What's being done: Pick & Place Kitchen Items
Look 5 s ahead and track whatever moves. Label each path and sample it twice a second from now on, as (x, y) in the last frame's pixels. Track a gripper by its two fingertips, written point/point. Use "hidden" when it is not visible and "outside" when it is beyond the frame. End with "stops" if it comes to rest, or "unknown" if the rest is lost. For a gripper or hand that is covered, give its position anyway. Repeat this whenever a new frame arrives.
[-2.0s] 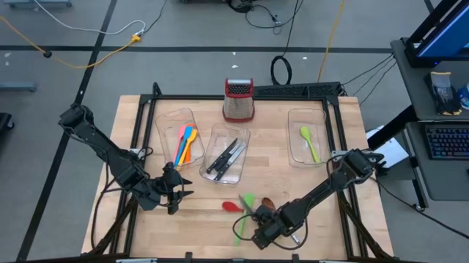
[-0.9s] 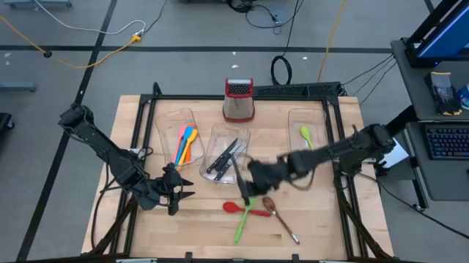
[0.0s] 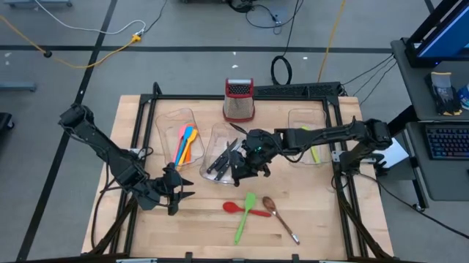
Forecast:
black-handled knife: (232, 164) (224, 161) (226, 153) (229, 153) (229, 156) (232, 159) (238, 163) stops
robot's right gripper: (233, 178)/(235, 179) (225, 173)/(228, 174) (228, 167)/(231, 168) (232, 165)/(234, 166) (231, 166)/(233, 166) (227, 165)/(232, 165) (241, 167)/(242, 166) (274, 197)/(274, 197) (286, 217)/(288, 215) (283, 223)/(289, 215) (284, 227)/(290, 219)

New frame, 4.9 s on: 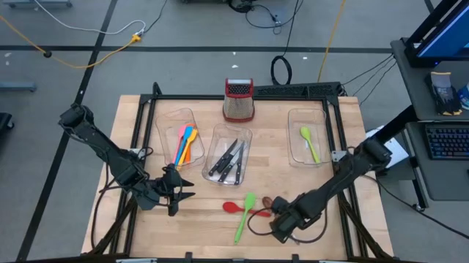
brown wooden spoon: (281, 220) (281, 220) (281, 220) (281, 220) (283, 217) (283, 201) (283, 168) (293, 134) (301, 123) (306, 130) (308, 135)
robot's right gripper: (284, 227)/(290, 219) (281, 227)/(288, 218) (280, 226)/(287, 218) (289, 215)/(293, 210) (292, 210)/(293, 209) (285, 199)/(285, 199) (276, 179)/(276, 178) (294, 128)/(295, 128) (298, 126)/(299, 126) (303, 131)/(304, 131) (307, 133)/(308, 133)

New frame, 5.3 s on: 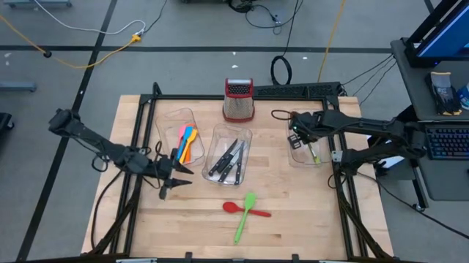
robot's right gripper: (306, 137)/(307, 137) (309, 138)/(310, 138) (306, 144)/(308, 143) (303, 143)/(308, 141) (291, 136)/(294, 135) (281, 156)/(282, 154) (274, 183)/(276, 179) (260, 196)/(263, 191) (257, 198)/(261, 193) (251, 200)/(254, 196) (249, 202)/(252, 197)

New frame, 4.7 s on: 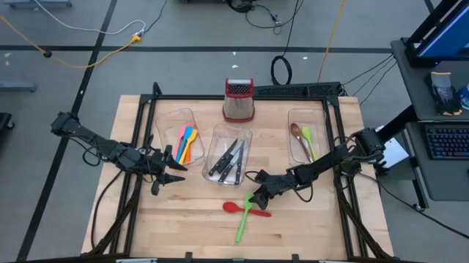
green silicone spatula: (244, 217) (244, 217) (244, 217) (244, 217) (243, 217) (243, 215) (240, 211) (233, 212) (226, 213) (224, 212) (222, 211)
robot's left gripper: (188, 170)/(185, 179) (188, 170)/(185, 179) (188, 170)/(185, 179) (188, 170)/(185, 179) (188, 170)/(185, 179) (188, 171)/(185, 179) (186, 171)/(183, 179) (196, 176)/(191, 185) (214, 180)/(209, 194) (224, 191)/(219, 206) (222, 191)/(218, 206)
robot's right gripper: (249, 201)/(252, 196) (248, 202)/(251, 197) (250, 201)/(253, 197) (246, 202)/(249, 198) (248, 200)/(250, 198) (249, 200)/(250, 200) (250, 195)/(250, 195) (244, 192)/(244, 191) (233, 197)/(233, 197) (224, 200)/(224, 200) (225, 197)/(225, 197)

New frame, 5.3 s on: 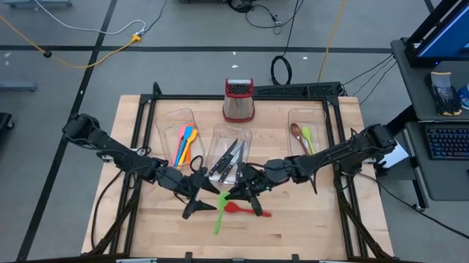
green silicone spatula: (221, 211) (219, 207) (218, 198) (217, 191) (215, 186) (213, 180) (212, 178) (210, 175) (209, 174) (210, 173) (204, 166)
robot's left gripper: (221, 194)/(217, 209) (222, 194)/(217, 209) (222, 191)/(219, 204) (221, 191)/(221, 192) (215, 184)/(216, 184) (213, 179)/(213, 179) (213, 177)/(213, 177) (210, 172)/(210, 172) stops
robot's right gripper: (225, 197)/(225, 197) (224, 194)/(224, 193) (222, 186)/(222, 186) (222, 186)/(222, 185) (229, 191)/(229, 185) (227, 188)/(226, 181) (226, 187)/(225, 179) (224, 181)/(224, 173) (222, 175)/(222, 168) (222, 173)/(222, 164) (221, 161)/(226, 147)

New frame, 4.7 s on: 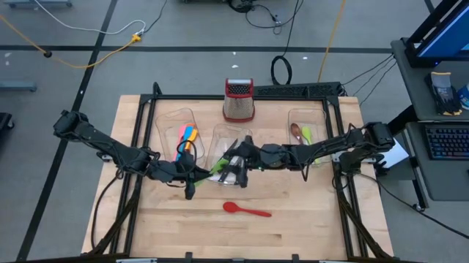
green silicone spatula: (210, 173) (201, 161) (192, 149) (183, 137) (182, 139) (183, 142) (184, 145) stops
robot's left gripper: (211, 174)/(212, 174) (211, 172)/(211, 172) (204, 155)/(204, 155) (188, 134)/(188, 134) (182, 138)/(182, 138) (182, 142)/(182, 142) (181, 143)/(184, 144) (186, 138)/(191, 142) (191, 146)/(193, 153) (185, 155)/(187, 163) (181, 156)/(182, 164)
robot's right gripper: (221, 167)/(223, 156) (221, 164)/(225, 150) (225, 177)/(227, 161) (230, 179)/(232, 163) (231, 180)/(234, 164) (232, 183)/(234, 167) (232, 184)/(234, 167) (235, 190)/(235, 174) (255, 225)/(250, 207) (251, 231)/(248, 214) (246, 222)/(246, 207)

